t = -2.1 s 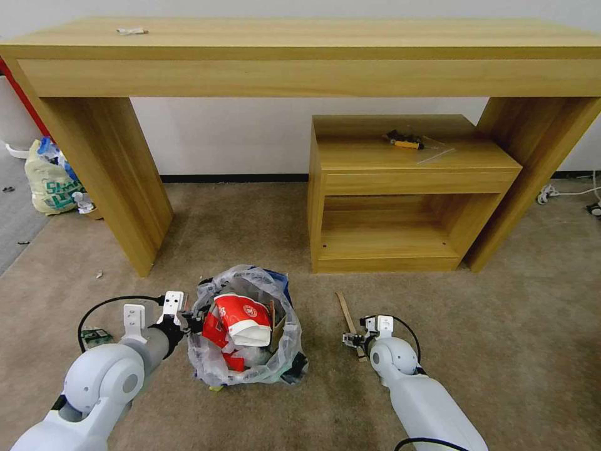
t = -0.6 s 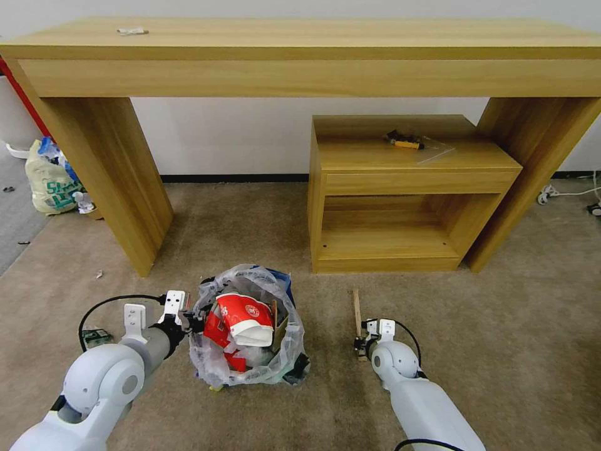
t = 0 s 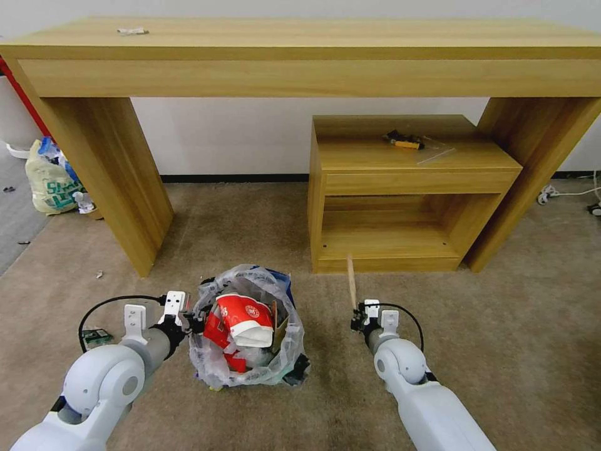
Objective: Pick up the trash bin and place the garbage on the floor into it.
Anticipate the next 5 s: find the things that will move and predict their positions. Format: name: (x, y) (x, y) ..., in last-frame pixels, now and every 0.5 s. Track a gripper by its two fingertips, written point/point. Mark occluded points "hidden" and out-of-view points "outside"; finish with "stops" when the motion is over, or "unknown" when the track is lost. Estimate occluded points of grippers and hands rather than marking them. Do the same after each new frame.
trash bin with plastic liner: (249, 327) (245, 322) (241, 317) (237, 317) stops
wooden stick: (353, 289) (301, 253) (257, 230) (241, 259) (225, 288) (225, 288) (225, 289) (224, 292) stops
yellow snack wrapper: (224, 374) (224, 374) (224, 374) (224, 374) (224, 374) (224, 374) (224, 374) (239, 374) (275, 373) (302, 372) (345, 372)
light blue face mask: hidden hidden hidden hidden hidden hidden hidden hidden (272, 291) (292, 290) (325, 290)
plastic bottle with green label: (100, 346) (100, 346) (100, 346) hidden hidden hidden hidden hidden (144, 347) (169, 347) hidden
robot's left gripper: (211, 308)/(211, 308) (209, 306)/(209, 306) (208, 298)/(208, 298) (206, 294)/(206, 294) (204, 294)/(204, 294) (203, 297)/(203, 297) (203, 301)/(203, 301) stops
robot's right gripper: (354, 307)/(354, 307) (324, 255)/(324, 255) (273, 267)/(273, 267) (253, 294)/(253, 294) (254, 294)/(238, 306) (284, 271)/(249, 290) (357, 252)/(319, 259) (398, 259)/(359, 262) (404, 262)/(365, 265) (399, 267)/(360, 270) (394, 270)/(356, 274)

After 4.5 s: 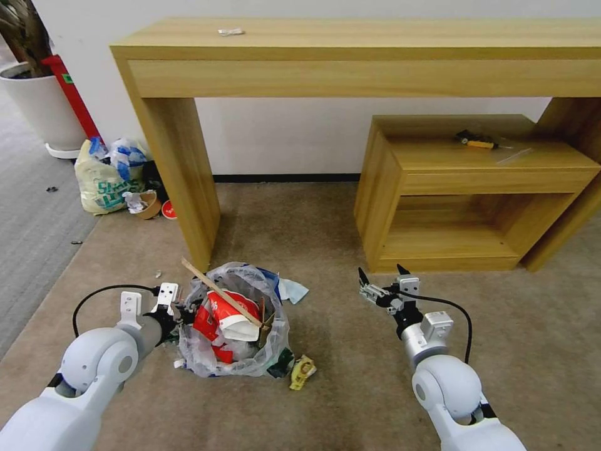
trash bin with plastic liner: (235, 319) (234, 320) (234, 320) (233, 316) (235, 309) (235, 309) (235, 308) (237, 310) (237, 307) (228, 297) (218, 292)
wooden stick: (222, 293) (222, 294) (222, 294) (223, 292) (224, 287) (224, 286) (224, 285) (226, 286) (227, 284) (219, 274) (211, 268)
yellow snack wrapper: (302, 372) (345, 372) (369, 372) (366, 372) (362, 371) (351, 371) (352, 370) (354, 366) (359, 307) (328, 248) (267, 253)
light blue face mask: (292, 290) (325, 290) (344, 290) stops
plastic bottle with green label: (169, 347) hidden hidden hidden (222, 349) stops
robot's left gripper: (201, 302)/(201, 302) (201, 303)/(201, 303) (200, 302)/(200, 302) (199, 298)/(199, 298) (200, 293)/(200, 293) (200, 292)/(200, 292) (200, 291)/(200, 291) (201, 292)/(202, 292) (203, 292)/(203, 292) (197, 278)/(197, 278) (187, 274)/(187, 274)
robot's right gripper: (399, 267)/(360, 270) (394, 270)/(356, 274) (404, 314)/(369, 313) (391, 352)/(360, 351) (379, 369)/(348, 361) (378, 375)/(347, 365) (369, 370)/(353, 366) (365, 366)/(364, 366) (379, 306)/(379, 306) (341, 225)/(341, 225) (275, 228)/(275, 228)

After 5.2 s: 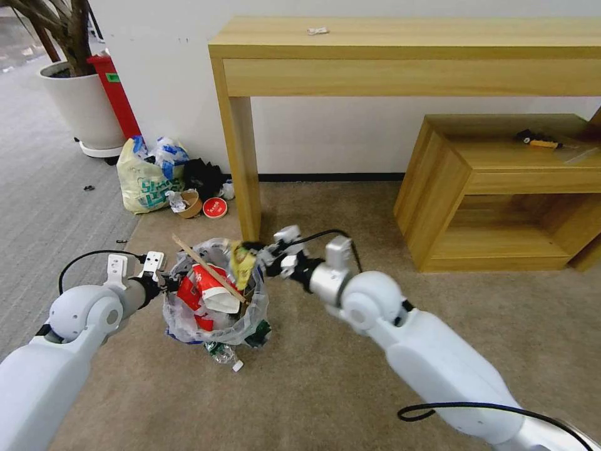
yellow snack wrapper: (241, 265) (244, 275) (248, 285) (249, 289) (248, 290) (248, 290) (250, 291) stops
robot's right gripper: (247, 242)/(247, 242) (242, 266)/(242, 266) (248, 260)/(233, 272) (273, 242)/(242, 263) (293, 229)/(261, 245) (353, 251)/(323, 261) (367, 273)/(339, 278) (365, 286)/(339, 290) (365, 296)/(340, 299) (362, 296)/(341, 299) (355, 299)/(349, 300)

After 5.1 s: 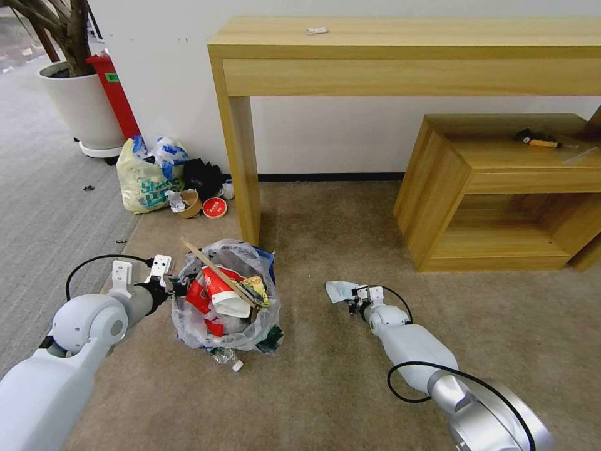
light blue face mask: (343, 292) (344, 278) (343, 257) (312, 215) (253, 225) (226, 252) (226, 269) (226, 267) (222, 264) (219, 263) (217, 263)
robot's right gripper: (354, 300)/(351, 300) (357, 293)/(357, 293) (355, 263)/(355, 263) (340, 219)/(339, 219) (257, 222)/(257, 222) (254, 263)/(254, 264) (242, 277)/(242, 277) (247, 271)/(241, 274) (264, 262)/(240, 273) (286, 246)/(252, 260) (338, 231)/(303, 244)

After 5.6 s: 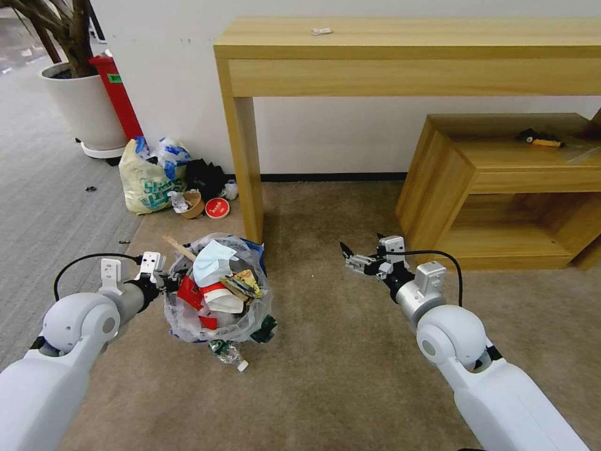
plastic bottle with green label: (226, 349) (248, 348) (272, 347) (306, 347) (314, 348) (315, 348) (315, 348) (315, 348) (315, 348) (313, 350) (308, 356)
robot's right gripper: (380, 235)/(342, 243) (375, 239)/(338, 248) (368, 243)/(331, 252) (367, 253)/(331, 262) (369, 282)/(338, 291) (351, 315)/(325, 325) (326, 325)/(302, 336) (321, 328)/(298, 339) (315, 329)/(292, 341) (311, 331)/(292, 341) (303, 337)/(295, 342)

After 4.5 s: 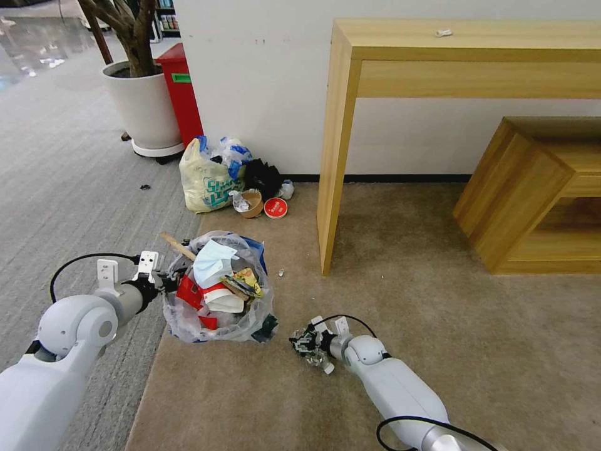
trash bin with plastic liner: (219, 287) (219, 287) (221, 286) (221, 287) (221, 290) (221, 300) (208, 313) stops
wooden stick: (205, 267) (205, 266) (207, 266) (207, 266) (208, 269) (210, 277) (201, 287) (202, 287) (205, 289) stops
yellow snack wrapper: (246, 283) (246, 283) (248, 283) (248, 284) (248, 287) (248, 298) (236, 311) (234, 314) (235, 320) stops
light blue face mask: (214, 263) (214, 263) (215, 263) (216, 264) (217, 266) (219, 275) (209, 286) (207, 288) (212, 286) (218, 286) (218, 286)
plastic bottle with green label: (313, 350) (308, 356) (313, 352) (333, 319) (346, 280) (321, 225) (231, 273) (220, 294) (217, 308) stops
robot's left gripper: (186, 270)/(186, 270) (186, 270)/(186, 270) (187, 270)/(187, 270) (188, 270)/(189, 270) (188, 272)/(188, 272) (191, 280)/(191, 280) (182, 287)/(182, 287) (183, 288)/(183, 288) (186, 286)/(186, 286) (189, 286)/(189, 286) (184, 285)/(184, 286)
robot's right gripper: (311, 331)/(292, 341) (303, 337)/(295, 342) (310, 328)/(303, 331) (323, 292)/(315, 295) (351, 254)/(343, 256) (314, 193)/(305, 197) (221, 239)/(213, 246) (202, 261)/(195, 270) (206, 278)/(199, 286) (215, 278)/(208, 284) (229, 259)/(204, 278)

